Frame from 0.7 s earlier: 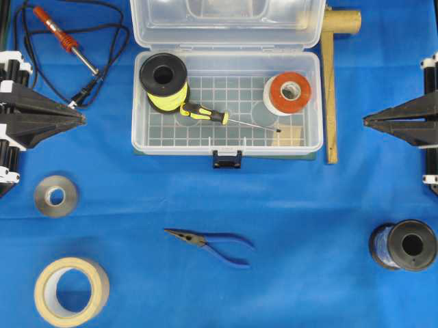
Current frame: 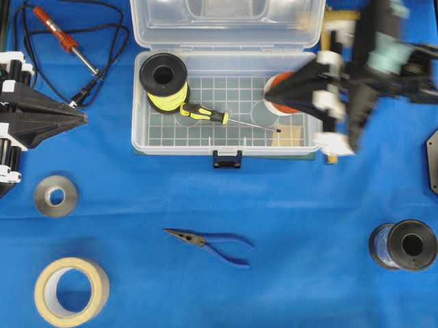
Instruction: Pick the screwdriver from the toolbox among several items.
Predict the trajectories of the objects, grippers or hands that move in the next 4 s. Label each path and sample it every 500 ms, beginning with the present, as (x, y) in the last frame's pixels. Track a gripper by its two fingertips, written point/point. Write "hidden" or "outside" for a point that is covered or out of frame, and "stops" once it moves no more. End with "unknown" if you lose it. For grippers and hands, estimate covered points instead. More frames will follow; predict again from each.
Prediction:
yellow and black screwdriver: (226, 118) (226, 118) (226, 118) (228, 116) (226, 153) (220, 208) (213, 217) stops
robot's left gripper: (80, 118)/(80, 123) (80, 118)/(80, 123) (81, 119)/(81, 123) (82, 120)/(81, 124) (81, 120)/(81, 124) (80, 117)/(80, 121) (80, 114)/(79, 118) (80, 112)/(80, 116) (75, 110)/(75, 115)
robot's right gripper: (267, 98)/(268, 92) (208, 112)/(227, 80) (204, 130)/(223, 103) (211, 123)/(219, 111) (222, 128)/(231, 114) (205, 215)/(213, 200) (196, 223)/(203, 208) (195, 229)/(214, 194) (240, 198)/(256, 152)

